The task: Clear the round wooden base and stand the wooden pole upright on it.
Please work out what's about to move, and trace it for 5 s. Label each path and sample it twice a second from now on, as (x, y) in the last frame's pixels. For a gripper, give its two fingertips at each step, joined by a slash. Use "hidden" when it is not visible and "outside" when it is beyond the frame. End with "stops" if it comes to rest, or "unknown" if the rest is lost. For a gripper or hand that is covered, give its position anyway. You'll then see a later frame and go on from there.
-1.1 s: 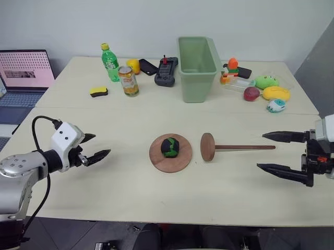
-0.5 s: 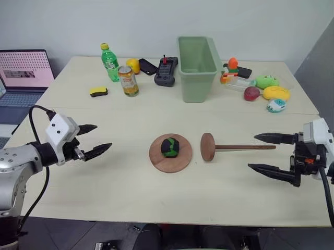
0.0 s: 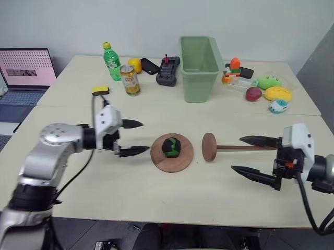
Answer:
green and black ball: (170, 147) (170, 147) (171, 146) (155, 127) (120, 116) (81, 119) (83, 122) stops
wooden pole with round disc: (223, 147) (223, 147) (223, 147) (223, 147) (223, 147) (223, 147) (223, 147) (223, 147) (223, 147) (223, 147) (214, 119)
left gripper: (144, 124)/(150, 147) (169, 130)/(169, 154) (175, 137)/(174, 155) (159, 120)/(162, 132) (125, 109)/(129, 118) (86, 112)/(90, 119) (91, 115)/(94, 121) (109, 98)/(127, 114) (180, 137)/(181, 165) (180, 142)/(180, 169) (165, 141)/(167, 167)
right gripper: (239, 139)/(231, 167) (231, 141)/(220, 167) (228, 142)/(217, 168) (226, 139)/(216, 168) (215, 136)/(207, 166) (197, 133)/(194, 164) (199, 130)/(196, 161) (239, 119)/(232, 148) (231, 134)/(230, 158) (236, 141)/(235, 159) (217, 126)/(216, 139)

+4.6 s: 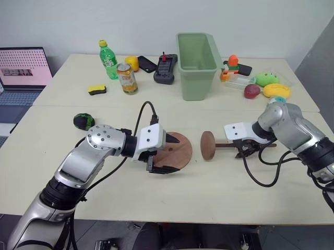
wooden pole with round disc: (223, 147) (212, 112) (201, 77) (188, 66) (172, 86) (170, 93) (167, 97) (164, 101) (165, 103) (167, 103) (168, 104)
left gripper: (180, 142)/(181, 169) (161, 141)/(164, 167) (143, 140)/(147, 164) (135, 141)/(140, 164) (137, 141)/(141, 165) (137, 141)/(141, 165) (137, 140)/(141, 164) (137, 140)/(141, 164) (138, 140)/(143, 164) (140, 140)/(145, 164) (142, 139)/(147, 162)
right gripper: (236, 142)/(235, 158) (212, 122)/(211, 134) (189, 102)/(187, 110) (170, 94)/(167, 100) (160, 106)/(158, 111) (160, 110)/(157, 115) (158, 113)/(156, 118) (157, 117)/(155, 121) (160, 120)/(156, 128) (165, 124)/(158, 138) (171, 128)/(164, 143)

